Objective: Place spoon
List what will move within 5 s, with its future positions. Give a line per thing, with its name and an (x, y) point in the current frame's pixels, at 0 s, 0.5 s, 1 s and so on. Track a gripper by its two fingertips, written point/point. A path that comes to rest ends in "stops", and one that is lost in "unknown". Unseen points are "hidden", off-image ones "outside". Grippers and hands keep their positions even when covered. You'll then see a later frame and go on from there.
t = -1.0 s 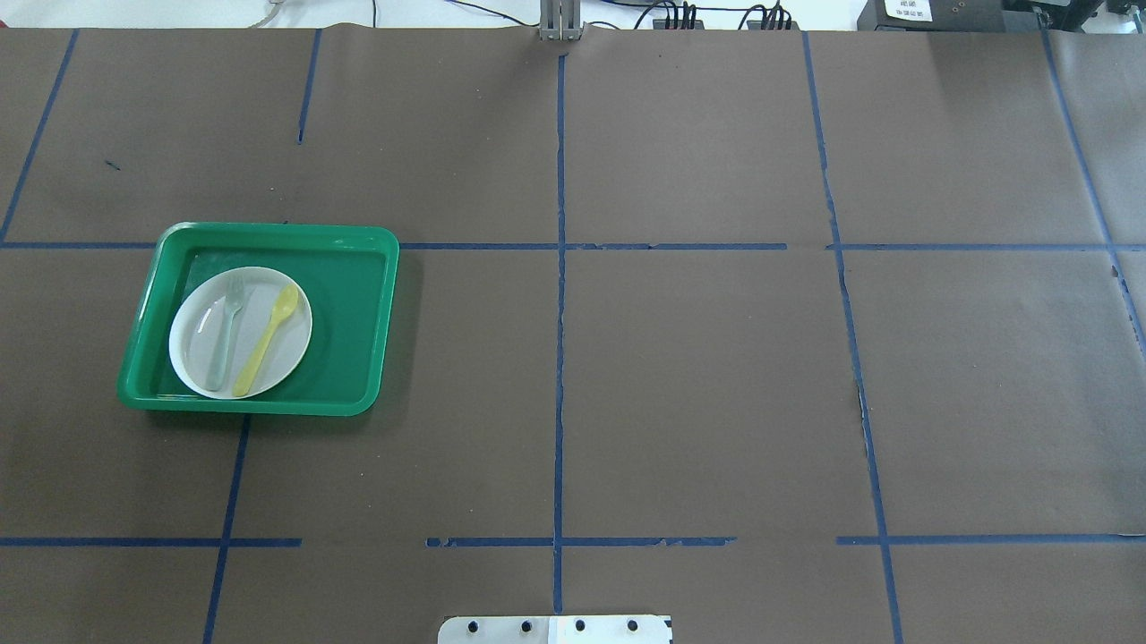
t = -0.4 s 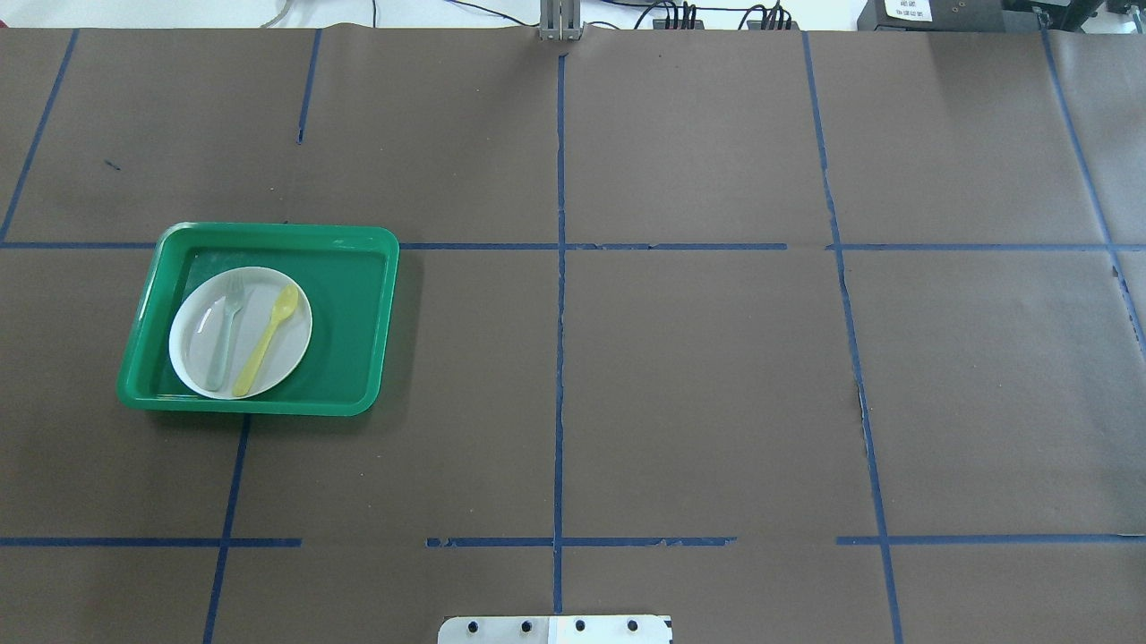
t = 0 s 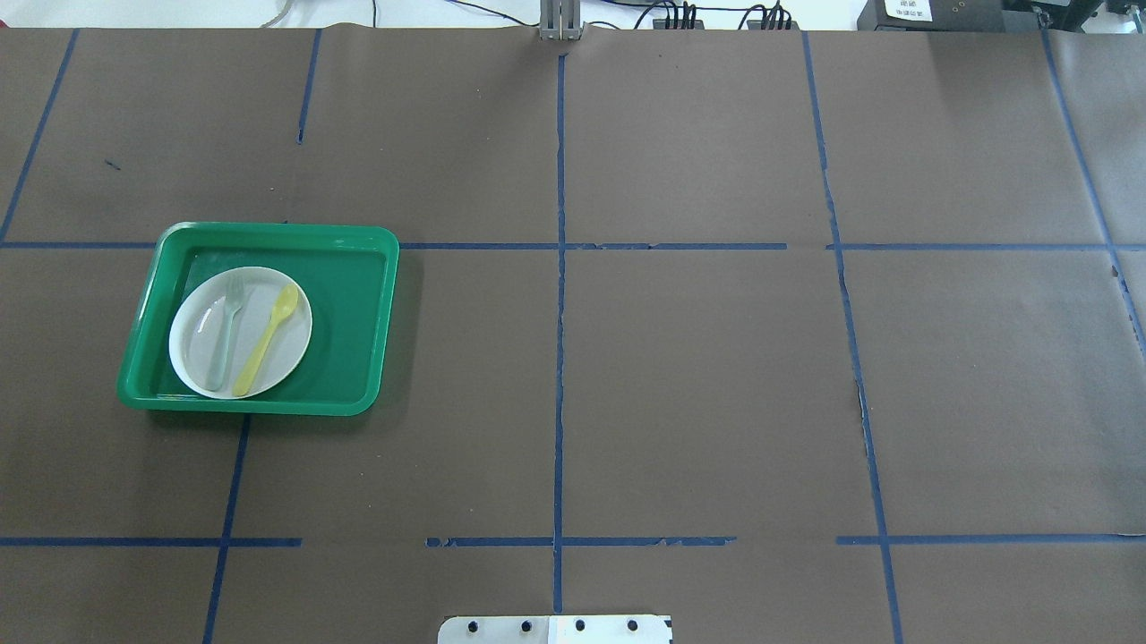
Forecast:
yellow plastic spoon: (269, 336) (269, 336) (269, 336) (269, 336) (269, 336) (269, 336) (269, 336) (269, 336) (269, 336) (282, 322) (327, 324)
robot's left gripper: outside outside (14, 232)/(78, 242) (163, 280)/(222, 296) (210, 311)/(263, 328) (231, 320)/(279, 337) (236, 324)/(280, 340) (246, 333)/(278, 345) (261, 338)/(271, 342) (272, 326)/(282, 329) (323, 322)/(334, 321)

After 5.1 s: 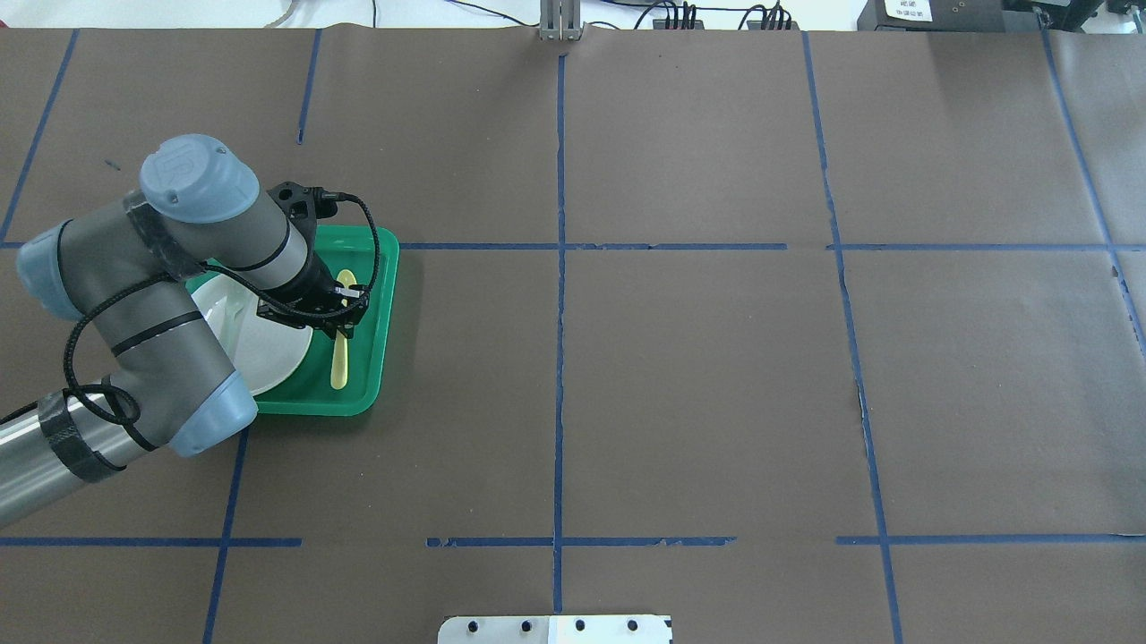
robot's left gripper: (334, 330)/(345, 329) (336, 338)/(348, 337) (320, 327)/(354, 326) (232, 229)/(300, 228) outside/(73, 133) outside outside outside outside outside outside

